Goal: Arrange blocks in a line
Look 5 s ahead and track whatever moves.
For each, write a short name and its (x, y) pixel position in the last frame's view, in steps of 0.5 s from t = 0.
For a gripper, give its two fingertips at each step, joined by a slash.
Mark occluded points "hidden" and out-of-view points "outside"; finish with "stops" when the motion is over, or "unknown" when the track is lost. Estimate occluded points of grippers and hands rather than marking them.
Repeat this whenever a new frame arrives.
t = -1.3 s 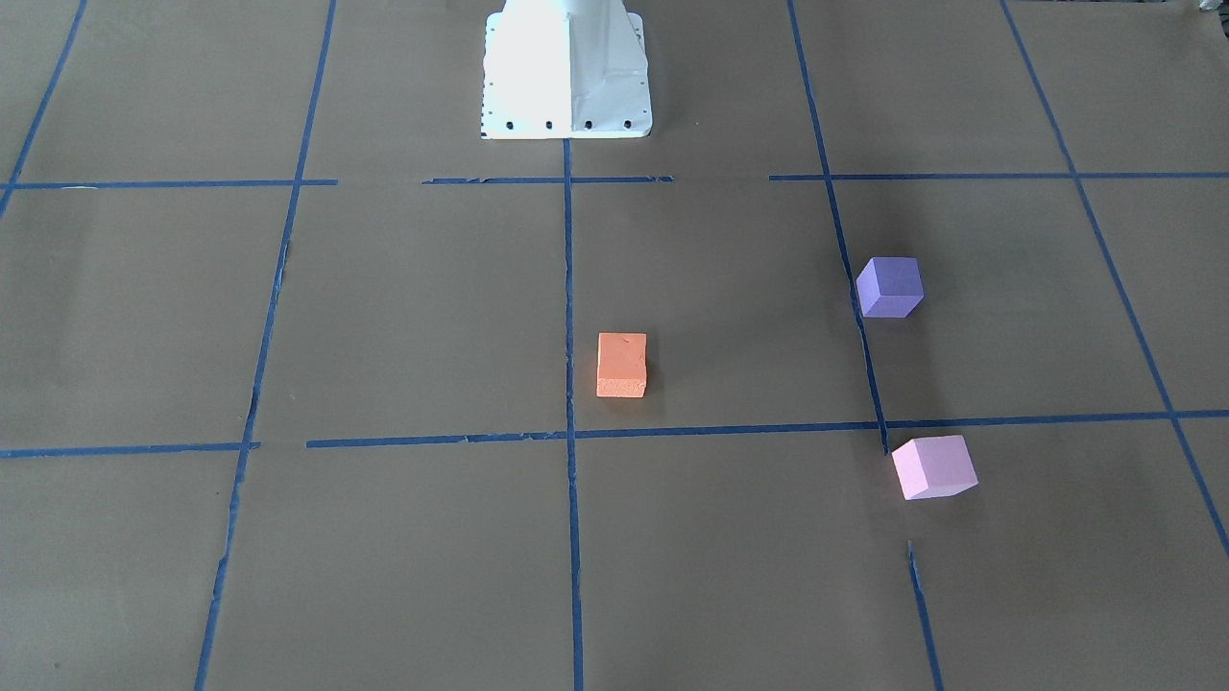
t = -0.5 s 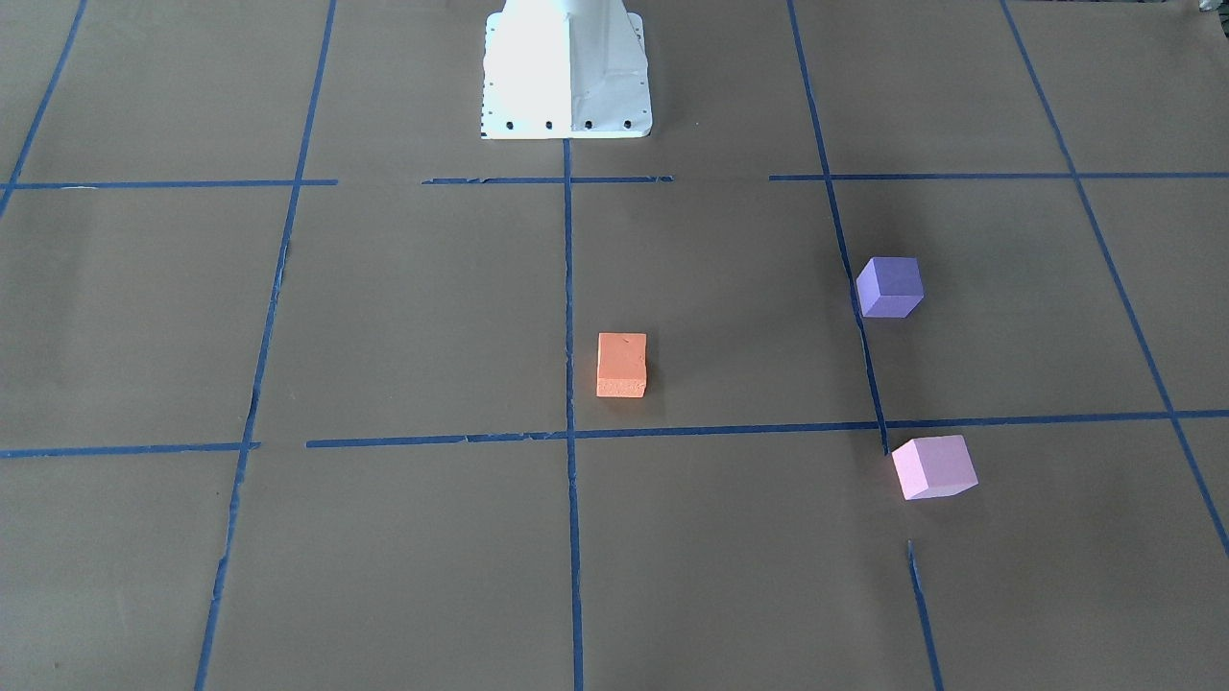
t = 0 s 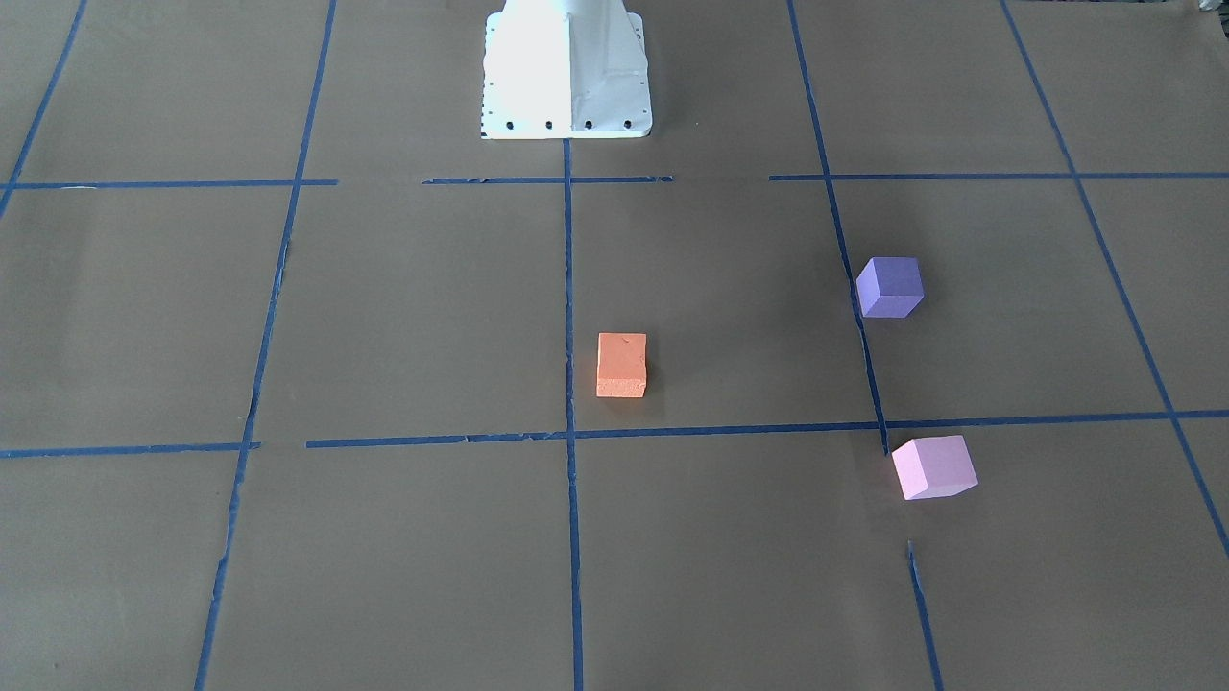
robot's left gripper: outside (1178, 314)/(1090, 293) (919, 301)/(839, 284) (820, 293)/(743, 277) (741, 312)/(666, 305) (683, 331)/(609, 334) (660, 326)/(590, 331) (654, 333)/(586, 338) (654, 345)/(586, 349) (653, 355)/(585, 358) (654, 360)/(587, 363)

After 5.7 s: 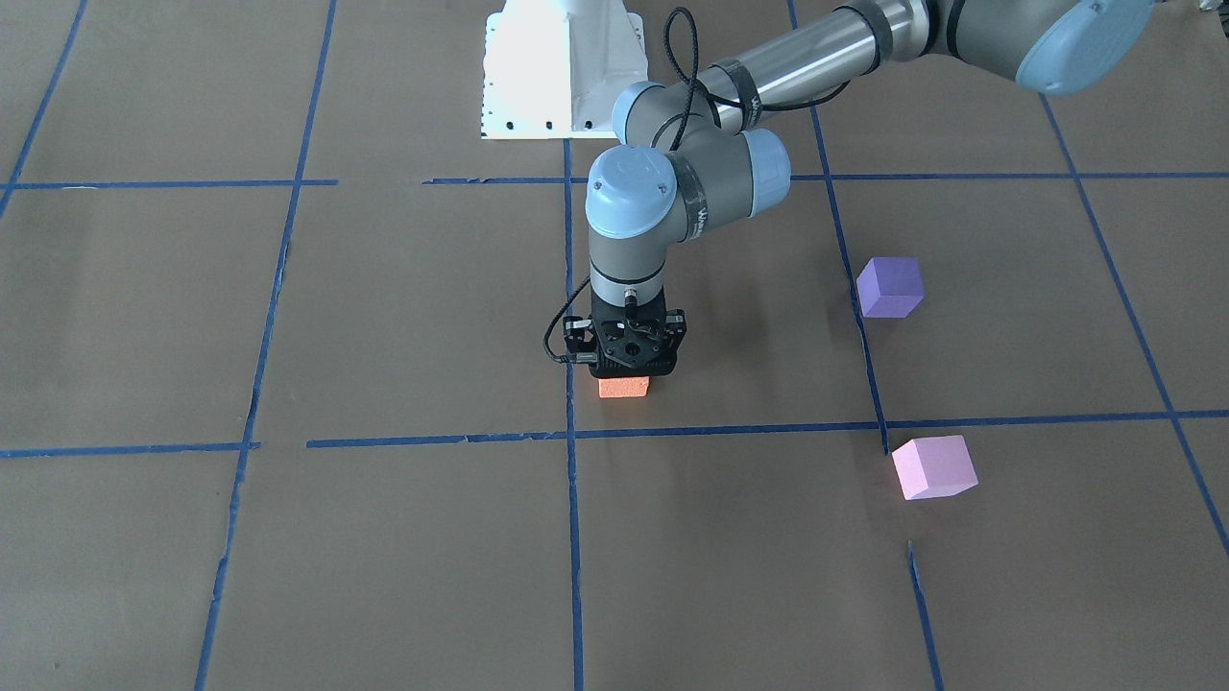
orange block: (624, 365) (687, 359) (751, 353) (813, 348) (851, 355) (889, 362) (912, 366) (906, 365) stops
robot's left gripper: (639, 366)/(599, 367) (656, 325)/(617, 325) (756, 326)/(718, 325) (837, 345)/(799, 347) (887, 356)/(850, 358) (920, 364)/(884, 366) (935, 366)/(900, 368) (931, 361)/(892, 362) (946, 356)/(879, 358) (1023, 356)/(952, 355) (1180, 344)/(1102, 341)

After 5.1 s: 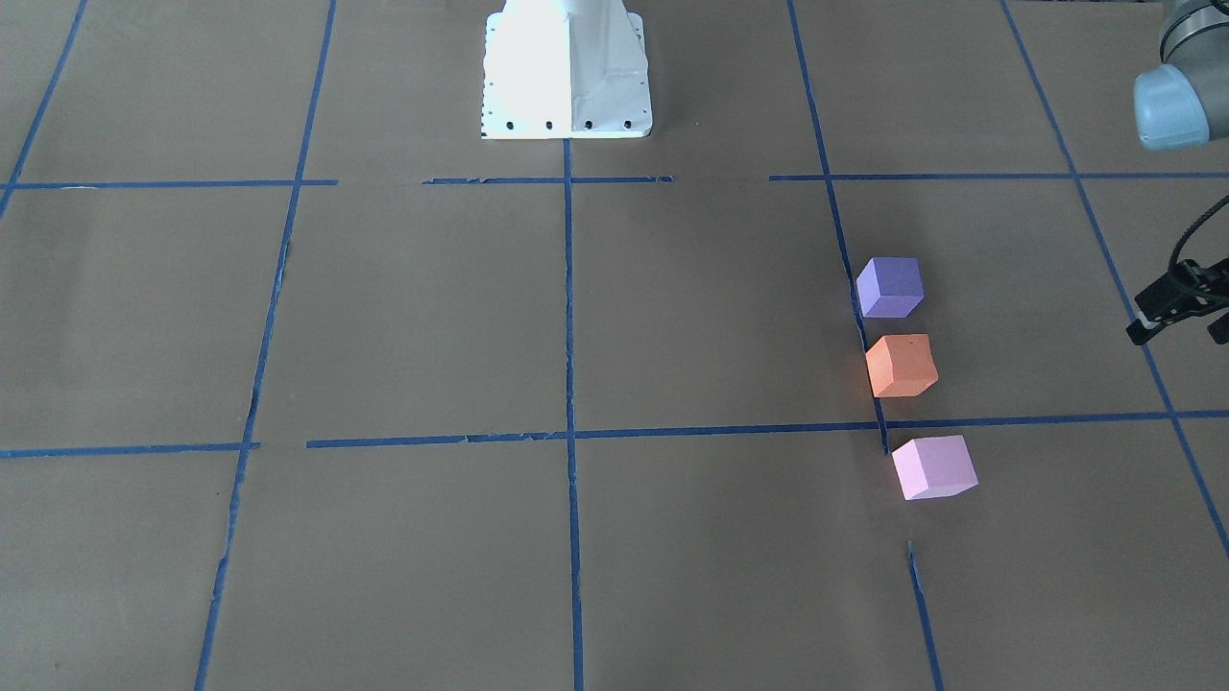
robot's left gripper: (1213, 339)/(1136, 338) outside outside outside stops

